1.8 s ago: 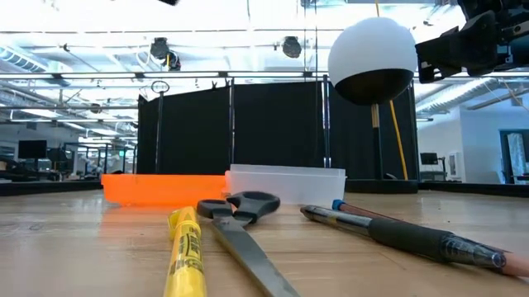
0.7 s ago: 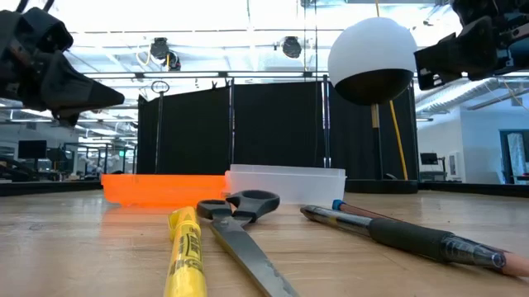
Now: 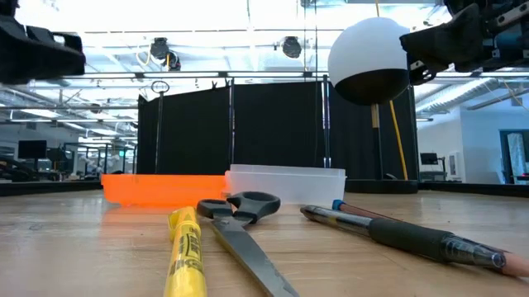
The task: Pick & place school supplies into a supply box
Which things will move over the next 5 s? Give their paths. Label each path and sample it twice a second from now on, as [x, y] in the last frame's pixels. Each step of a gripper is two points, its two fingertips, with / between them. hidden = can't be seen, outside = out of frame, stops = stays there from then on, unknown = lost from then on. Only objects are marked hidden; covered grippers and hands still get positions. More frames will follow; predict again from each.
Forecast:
red pencil with blue eraser: [433, 234] [433, 234] [433, 234] [433, 234] [433, 234] [433, 234] [433, 234] [433, 234] [431, 234] [425, 230] [426, 212]
robot's left gripper: [80, 53]/[80, 53] [62, 32]/[62, 32] [99, 65]/[95, 64] [117, 61]/[116, 60] [117, 71]/[114, 69] stops
robot's right gripper: [400, 34]/[400, 34] [380, 21]/[380, 21] outside [300, 47]/[300, 47] [345, 162]/[345, 162] [330, 176]/[347, 182] [323, 181]/[350, 189] [323, 209]/[350, 217] [333, 241]/[361, 248] [410, 271]/[437, 268] [425, 268]/[442, 260]

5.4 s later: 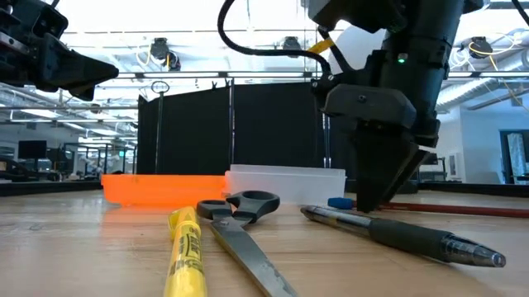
red pencil with blue eraser: [429, 209] [429, 208] [430, 208] [416, 163] [402, 119] [378, 102] [339, 127] [300, 152] hidden hidden hidden
clear supply box with orange lid: [224, 186] [223, 186] [222, 186] [218, 186] [214, 186] stops
robot's right gripper: [378, 230]/[388, 223] [355, 224]/[362, 217] [352, 231]/[359, 224] [376, 250]/[376, 250] [410, 212]/[411, 212] [259, 54]/[260, 55] [248, 118]/[248, 119] [250, 159]/[250, 159] [258, 166]/[261, 168] [255, 148]/[268, 157] [280, 53]/[281, 55]

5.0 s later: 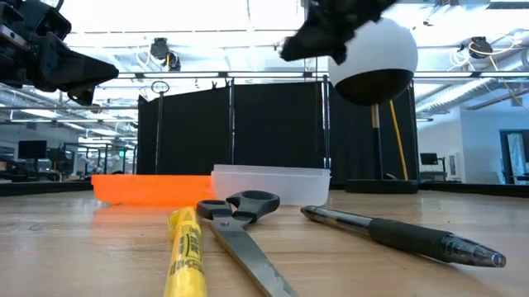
robot's left gripper: [117, 74]/[114, 71] [120, 94]/[117, 93] [124, 122]/[124, 120] [71, 103]/[71, 103] outside outside outside outside outside outside [197, 48]/[199, 42]
robot's right gripper: [280, 53]/[281, 55] [330, 82]/[330, 82] [352, 116]/[352, 116] [353, 118]/[353, 118] [355, 114]/[355, 114] [355, 113]/[355, 113] [353, 110]/[353, 110] [353, 110]/[353, 110] [354, 112]/[354, 112] [356, 117]/[356, 117] [356, 117]/[356, 117]

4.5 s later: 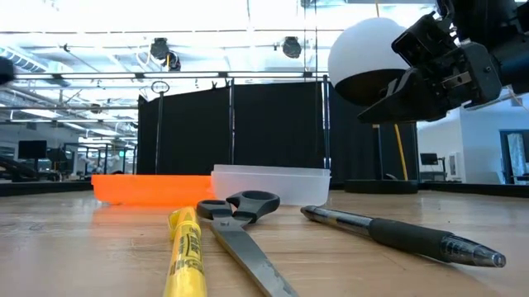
dark gray pen: hidden hidden [278, 140] [279, 151] hidden hidden hidden hidden hidden hidden hidden
robot's left gripper: outside [197, 48]/[199, 42] [273, 131]/[276, 127] [284, 156]/[288, 154] [260, 185]/[264, 184] [258, 188]/[273, 184] [262, 69]/[266, 57] [186, 4]/[186, 4] [140, 44]/[140, 44] [152, 67]/[151, 67] [153, 67]/[152, 66]
robot's right gripper: [356, 117]/[356, 117] [356, 117]/[356, 117] [354, 110]/[354, 110] [353, 109]/[353, 109] [354, 111]/[354, 111] [357, 108]/[357, 108] [358, 112]/[358, 112] [354, 99]/[354, 99] [350, 95]/[350, 95] [318, 48]/[318, 48] outside

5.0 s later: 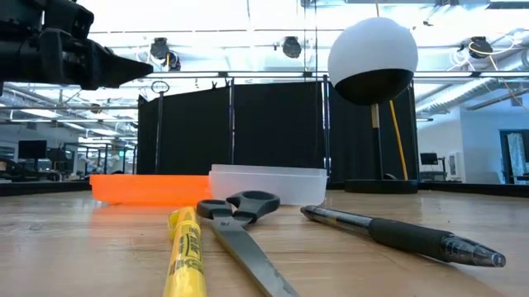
black ballpoint pen: [403, 236] [403, 236] [403, 236] [403, 236] [403, 236] [403, 236] [409, 235] [428, 232] [413, 225] [298, 75] [246, 108]
robot's left gripper: [153, 67]/[152, 66] [153, 71]/[152, 69] [153, 77]/[152, 76] [153, 78]/[151, 76] [153, 73]/[151, 72] [153, 70]/[152, 69] [154, 70]/[152, 69] [153, 82]/[151, 81] [152, 84]/[151, 82] [151, 88]/[149, 87] [151, 91]/[149, 90]
robot's right gripper: outside [357, 3]/[357, 3] [346, 114]/[356, 126] [326, 149]/[361, 171] [324, 96]/[356, 122] [354, 221]/[392, 234] outside outside [415, 274]/[418, 272] [292, 83]/[295, 85] [238, 104]/[241, 106]

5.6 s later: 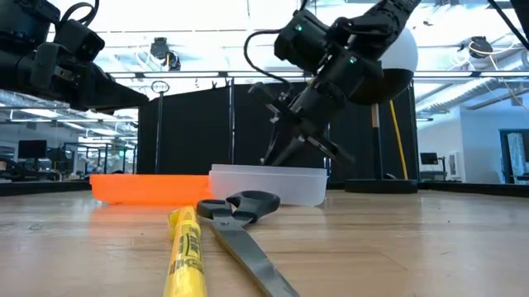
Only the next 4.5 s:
robot's left gripper: [150, 99]/[148, 98] [150, 99]/[148, 97] [149, 99]/[148, 98] [149, 105]/[147, 106] [141, 122]/[139, 120] [108, 77]/[108, 77] [152, 41]/[152, 41] [205, 34]/[192, 24] [262, 108]/[207, 108] [292, 121]/[218, 138]
robot's right gripper: [262, 170]/[264, 172] [266, 175]/[273, 180] [249, 127]/[257, 136] [272, 50]/[274, 54] [310, 100]/[310, 101] [313, 97]/[313, 97] [336, 80]/[336, 80] [336, 47]/[336, 47] [333, 57]/[333, 57] [336, 68]/[336, 68]

